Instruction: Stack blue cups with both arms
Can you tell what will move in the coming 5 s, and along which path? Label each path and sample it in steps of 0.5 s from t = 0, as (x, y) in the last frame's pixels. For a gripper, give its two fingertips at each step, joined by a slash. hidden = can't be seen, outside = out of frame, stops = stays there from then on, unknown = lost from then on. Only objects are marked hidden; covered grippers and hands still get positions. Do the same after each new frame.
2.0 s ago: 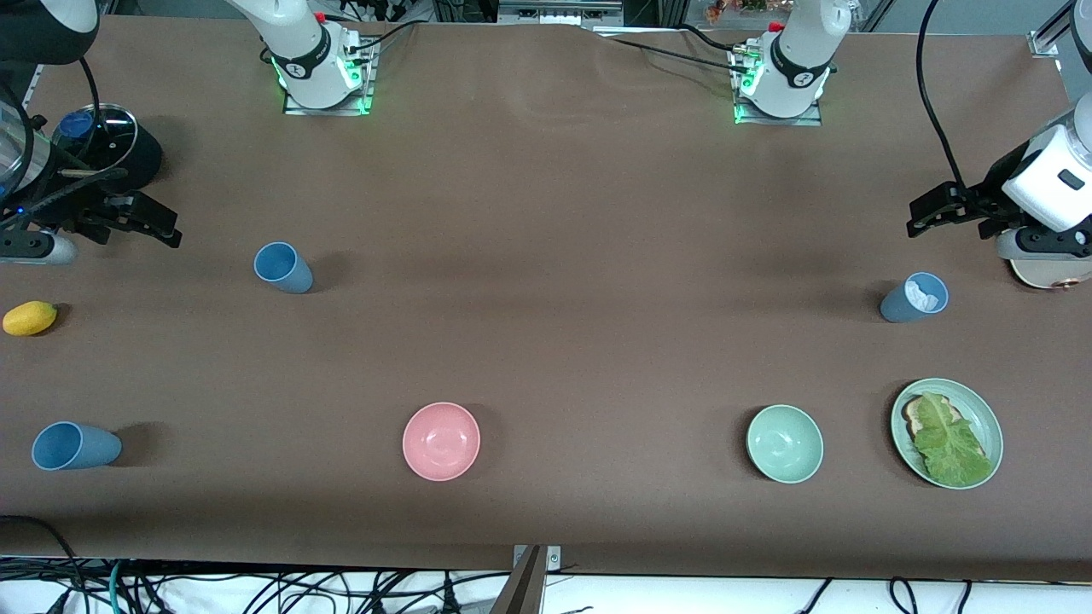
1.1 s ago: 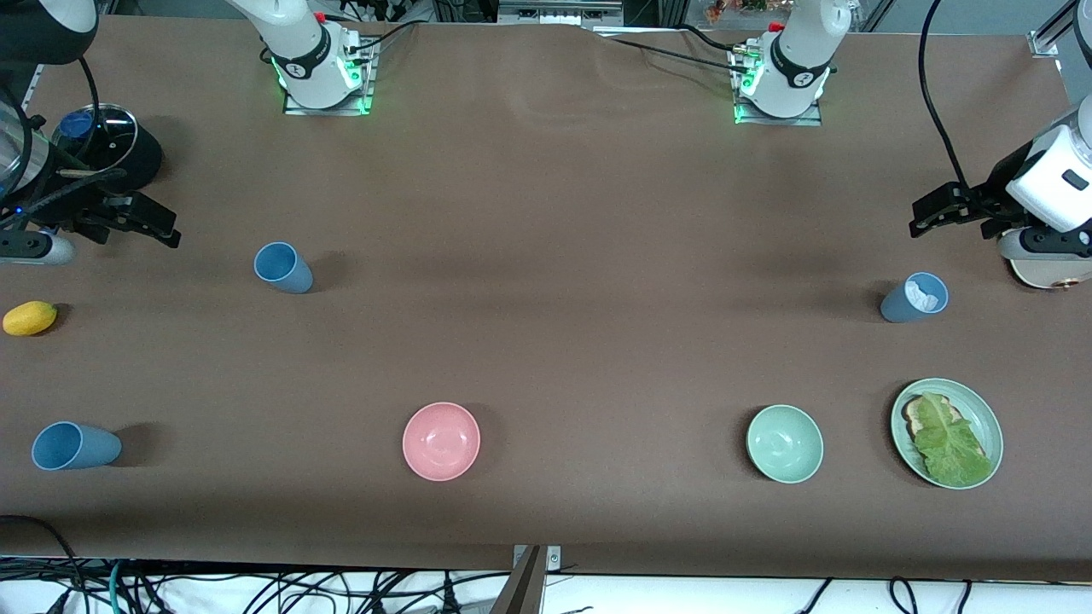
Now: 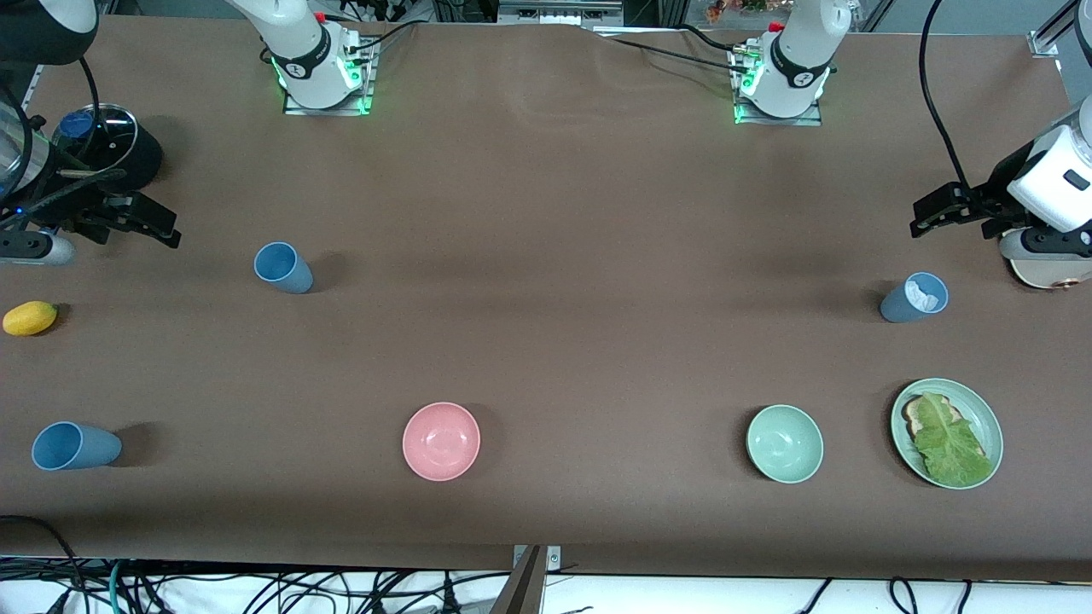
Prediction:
blue cup with white contents: (915, 297) (915, 297) (915, 297) (915, 297) (915, 297) (915, 297) (915, 297) (915, 297) (915, 297) (911, 299) (880, 303)
robot's left gripper: (915, 230)/(981, 231) (920, 231)/(985, 231) (920, 231)/(986, 231) (921, 231)/(986, 231) (929, 230)/(993, 229) (966, 244)/(1024, 241) (958, 288)/(1009, 289) (932, 286)/(977, 288) (924, 297)/(958, 301) (938, 299)/(939, 299) (923, 306)/(924, 306)

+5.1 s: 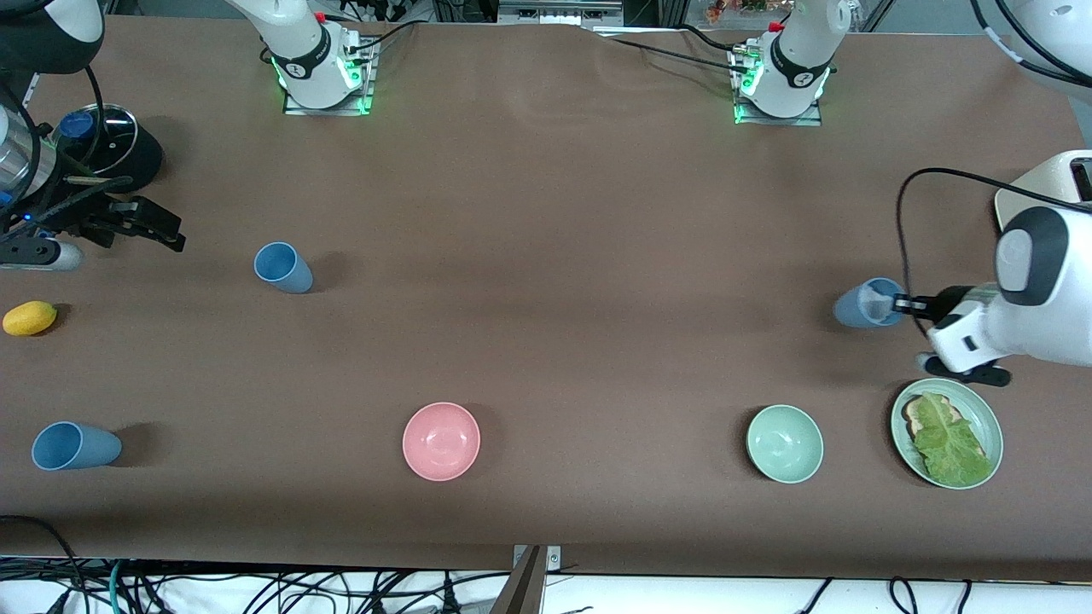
blue cup with white contents: (868, 304) (771, 302) (670, 300) (603, 295) (591, 295) stops
empty blue cup: (283, 268) (283, 268) (283, 268) (283, 268) (283, 268) (283, 268) (283, 268) (283, 268) (279, 271) (276, 274) (309, 271)
robot's left gripper: (896, 304)/(897, 304) (798, 297)/(798, 297) (686, 293)/(687, 293) (617, 286)/(617, 286) (605, 289)/(615, 286) (653, 284)/(700, 272) (754, 280)/(812, 278) (830, 232)/(895, 233) (867, 230)/(933, 226) (847, 188)/(914, 187) (865, 205)/(932, 202)
robot's right gripper: (114, 242)/(179, 245) (123, 248)/(187, 252) (142, 300)/(195, 302) (180, 274)/(229, 275) (205, 264)/(251, 265) (222, 264)/(267, 265) (230, 266)/(270, 267) (241, 268)/(267, 268) (257, 269)/(259, 269) (250, 272)/(253, 272) (300, 273)/(302, 273)

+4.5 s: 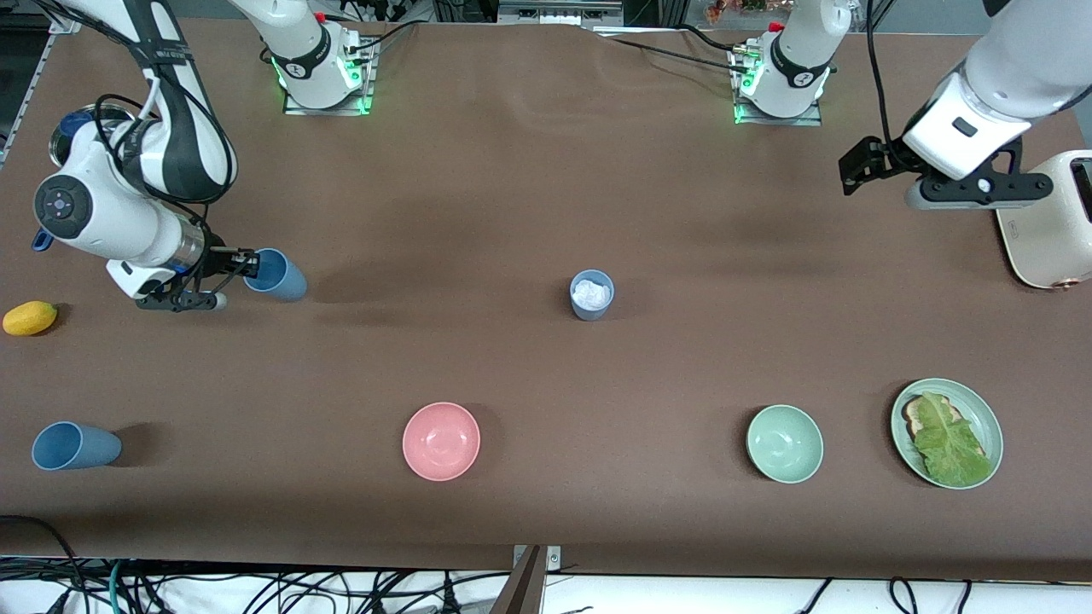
empty blue cup: (275, 275) (307, 271) (340, 267) (388, 255) (456, 234) (509, 235) (564, 248) (580, 271) (584, 275) stops
robot's left gripper: (848, 189)/(915, 188) (865, 204)/(932, 201) (866, 210)/(933, 207) (866, 225)/(932, 221) (871, 230)/(937, 227) (870, 233)/(935, 230) (871, 233)/(936, 230) (867, 239)/(932, 235) (869, 247)/(934, 243) (879, 248)/(943, 243) (879, 248)/(944, 244)
robot's right gripper: (250, 272)/(252, 272) (296, 274)/(299, 274) (331, 264)/(333, 264) (359, 252)/(361, 252) (428, 228)/(431, 228) (491, 226)/(493, 226) (539, 239)/(542, 240) (556, 260)/(558, 260) (560, 266)/(563, 267) stops

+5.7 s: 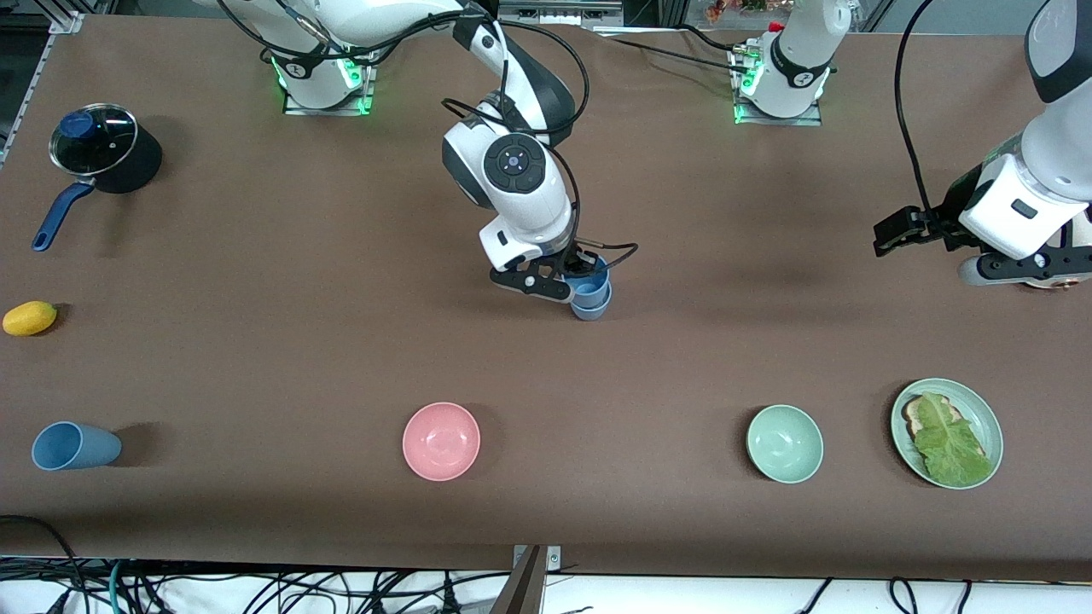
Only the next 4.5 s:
robot's right gripper: (563, 271)/(568, 272) (547, 267)/(585, 276) (514, 266)/(565, 276) (383, 263)/(440, 273) (282, 288)/(341, 300) (175, 269)/(235, 285) (148, 173)/(215, 187) (127, 175)/(195, 191) (111, 179)/(172, 196) (93, 180)/(156, 195)

